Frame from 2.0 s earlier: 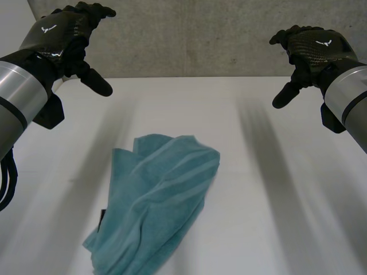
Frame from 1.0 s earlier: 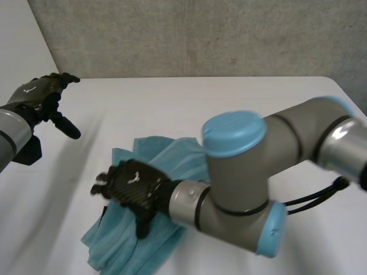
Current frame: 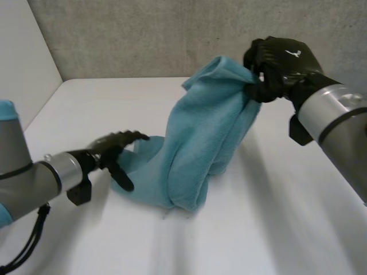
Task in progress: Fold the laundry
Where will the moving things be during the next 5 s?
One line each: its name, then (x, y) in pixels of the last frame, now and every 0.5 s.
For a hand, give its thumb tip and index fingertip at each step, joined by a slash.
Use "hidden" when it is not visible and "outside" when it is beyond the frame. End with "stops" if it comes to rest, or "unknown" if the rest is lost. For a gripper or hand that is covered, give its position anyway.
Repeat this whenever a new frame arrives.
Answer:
teal towel: (194, 140) (207, 106) (210, 64) (204, 154) (206, 158) (206, 159) (208, 159) (209, 136) (204, 162) stops
left hand: (131, 188)/(149, 138) (128, 93)/(138, 63) (112, 53)/(117, 26) (122, 160)/(129, 148) (120, 159)/(128, 147) (117, 157)/(125, 146) (114, 156)/(122, 145) (84, 123)/(91, 112) (99, 183)/(107, 169) (90, 196)/(98, 168) (73, 185)/(82, 169)
right hand: (247, 90)/(247, 69) (298, 43)/(301, 26) (304, 40)/(309, 15) (305, 186)/(290, 146) (263, 190)/(226, 156) (246, 187)/(222, 171) (248, 182)/(235, 173) (342, 103)/(339, 86) (346, 159)/(333, 140) (366, 141)/(361, 124) (365, 152)/(359, 135)

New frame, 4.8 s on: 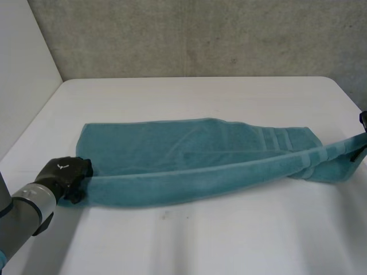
teal towel: (202, 162) (202, 160) (201, 51) (200, 79) (198, 141) (204, 167) (206, 43) (203, 102) (202, 133) (202, 143) (202, 153)
left hand: (82, 192)/(90, 175) (60, 175)/(69, 160) outside outside (36, 162)/(44, 148) (68, 163)/(77, 150) outside (83, 144)/(89, 131) (86, 140)/(92, 127) (89, 135)/(95, 122) (92, 130)/(99, 117)
right hand: (366, 143)/(364, 126) (362, 165)/(352, 148) outside outside outside (354, 157)/(343, 141) outside (329, 131)/(323, 116) (327, 133)/(322, 116) (324, 134)/(319, 116) (322, 136)/(317, 116)

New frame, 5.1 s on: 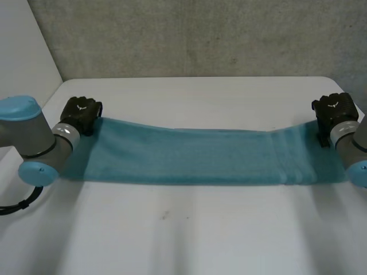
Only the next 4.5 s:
teal towel: (202, 155) (202, 157) (226, 160) (250, 162) (260, 164) (218, 161) (209, 164) (208, 164) (177, 164) (177, 166)
left hand: (92, 129)/(99, 116) (91, 146)/(108, 98) (91, 153)/(106, 103) (92, 160)/(104, 108) (92, 165)/(102, 110) (95, 160)/(107, 103) (122, 157)/(138, 100) (154, 169)/(171, 117) (106, 150)/(117, 92) (159, 174)/(172, 124)
right hand: (321, 136)/(317, 116) (329, 151)/(319, 105) outside outside outside (200, 119)/(182, 94) (201, 151)/(184, 116) (275, 167)/(271, 143) (143, 188)/(120, 156) (201, 174)/(190, 129)

